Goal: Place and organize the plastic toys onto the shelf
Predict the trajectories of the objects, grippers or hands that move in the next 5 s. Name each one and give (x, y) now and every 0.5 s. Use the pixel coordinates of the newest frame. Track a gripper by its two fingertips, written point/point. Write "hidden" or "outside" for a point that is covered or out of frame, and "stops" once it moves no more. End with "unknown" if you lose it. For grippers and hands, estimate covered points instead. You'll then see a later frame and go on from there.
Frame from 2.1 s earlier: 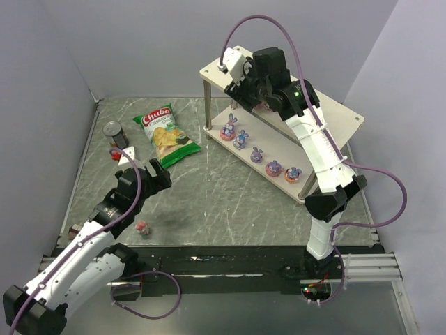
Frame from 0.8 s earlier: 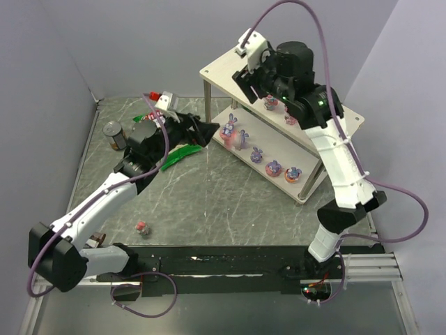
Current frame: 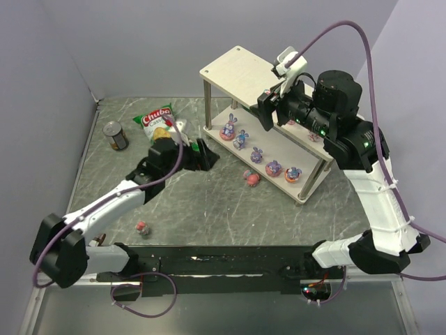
pink figurine with floppy hood: (252, 179) (252, 179) (252, 179) hidden (243, 191) (234, 172) (225, 163) (222, 164) (220, 164) (220, 164) (218, 155)
robot's left gripper: (201, 154)/(219, 157) (233, 177)/(250, 185) (238, 172)/(256, 182) (243, 171)/(255, 178) (238, 183)/(248, 190) (236, 167)/(240, 173) (226, 167)/(223, 166) (224, 168)/(218, 166) (223, 169)/(218, 167) (223, 168)/(217, 166) (220, 162)/(214, 161)
robot's right gripper: (251, 106)/(270, 89) (259, 113)/(280, 95) (267, 118)/(290, 101) (269, 120)/(292, 103) (267, 120)/(289, 103) (248, 136)/(263, 111) (244, 163)/(242, 126) (213, 169)/(208, 141) (217, 178)/(210, 145) (215, 173)/(211, 155) (213, 168)/(211, 151)

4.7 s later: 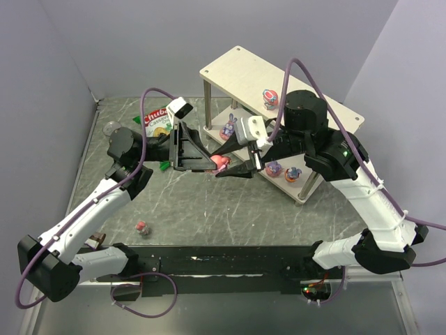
pink figurine with floppy hood: (220, 163) (217, 150) (224, 110) (229, 75) (232, 72) (237, 73) (241, 78) (245, 82) stops
robot's left gripper: (223, 168)/(217, 166) (201, 147)/(201, 147) (179, 147)/(190, 144) (179, 152)/(192, 147) (181, 152)/(194, 147) (182, 152)/(195, 148) (182, 153)/(195, 148) stops
robot's right gripper: (215, 173)/(211, 156) (214, 158)/(213, 142) (223, 93)/(232, 83) (222, 77)/(232, 70) (221, 75)/(231, 68) (233, 75)/(242, 69) (235, 82)/(243, 75) (240, 84)/(249, 78) stops

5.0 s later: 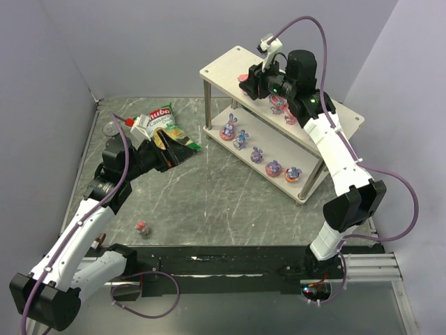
robot's left gripper: (184, 156)/(196, 150) (184, 156)/(197, 150) (185, 157)/(198, 150) (185, 155)/(198, 149) (185, 155)/(198, 149) (186, 157)/(198, 151) (186, 157)/(199, 152) (185, 159)/(199, 154) (150, 170)/(168, 154) (131, 224)/(147, 202) (133, 236)/(147, 214)
robot's right gripper: (241, 84)/(249, 78) (239, 85)/(249, 78) (237, 88)/(252, 76) (235, 89)/(254, 74) (243, 80)/(264, 65) (267, 101)/(287, 90) (267, 102)/(279, 96) (268, 102)/(281, 95) (276, 90)/(304, 76) (271, 95)/(296, 81) (271, 97)/(297, 83)

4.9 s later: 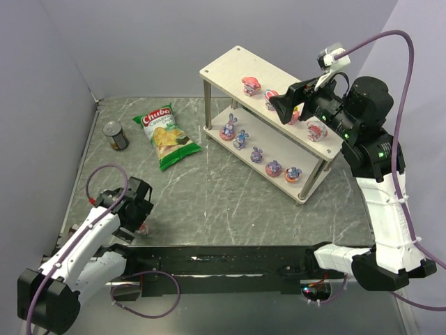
pink figurine with upright ears: (142, 228) (146, 223) (168, 200) (194, 204) (194, 204) (194, 204) (194, 204) (194, 204) (194, 195) (199, 157) (204, 159)
robot's left gripper: (133, 236)/(146, 214) (142, 227)/(148, 218) (163, 202)/(172, 197) (189, 203)/(199, 206) (185, 200)/(202, 208) (168, 175)/(191, 182) (143, 167)/(169, 168) (142, 167)/(167, 168) (142, 167)/(167, 168) (163, 165)/(187, 172) (191, 159)/(211, 170)
robot's right gripper: (271, 97)/(297, 83) (273, 96)/(299, 83) (256, 123)/(275, 102) (217, 176)/(224, 149) (218, 173)/(229, 150) (212, 173)/(226, 153) (182, 204)/(192, 189) (187, 204)/(191, 199) (191, 188)/(191, 188) (198, 146)/(199, 145) (203, 157)/(205, 156)

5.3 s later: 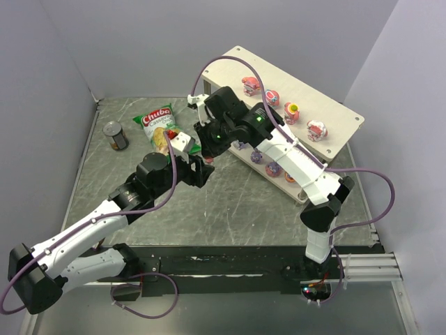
pink figurine with upright ears: (208, 161) (209, 163) (207, 161) (206, 157) (202, 136) (197, 91) (203, 62) (215, 58) (229, 67) stops
robot's left gripper: (197, 158)/(213, 167) (196, 154)/(216, 166) (203, 157)/(213, 163) (204, 155)/(214, 161) (204, 142)/(214, 147) (198, 91)/(207, 94) (204, 59)/(213, 61) (216, 61)/(224, 62) (232, 69)/(239, 71) stops
robot's right gripper: (204, 155)/(206, 153) (205, 156)/(207, 155) (203, 154)/(205, 153) (202, 144)/(211, 139) (214, 118)/(230, 111) (236, 127)/(255, 117) (260, 130)/(282, 119) (268, 126)/(292, 115) (271, 125)/(296, 114) stops

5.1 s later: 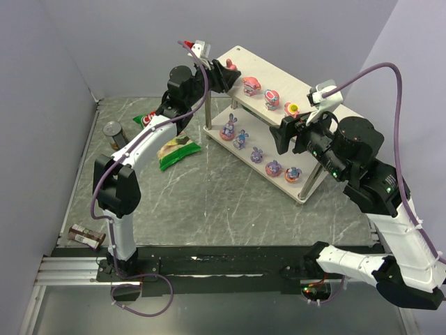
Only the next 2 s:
robot's left gripper: (231, 70)/(240, 73) (230, 70)/(242, 73) (225, 70)/(241, 75) (207, 83)/(227, 90) (158, 114)/(182, 117)
robot's right gripper: (272, 125)/(297, 115) (272, 126)/(297, 115) (274, 126)/(299, 117) (275, 126)/(300, 119) (280, 131)/(306, 123)

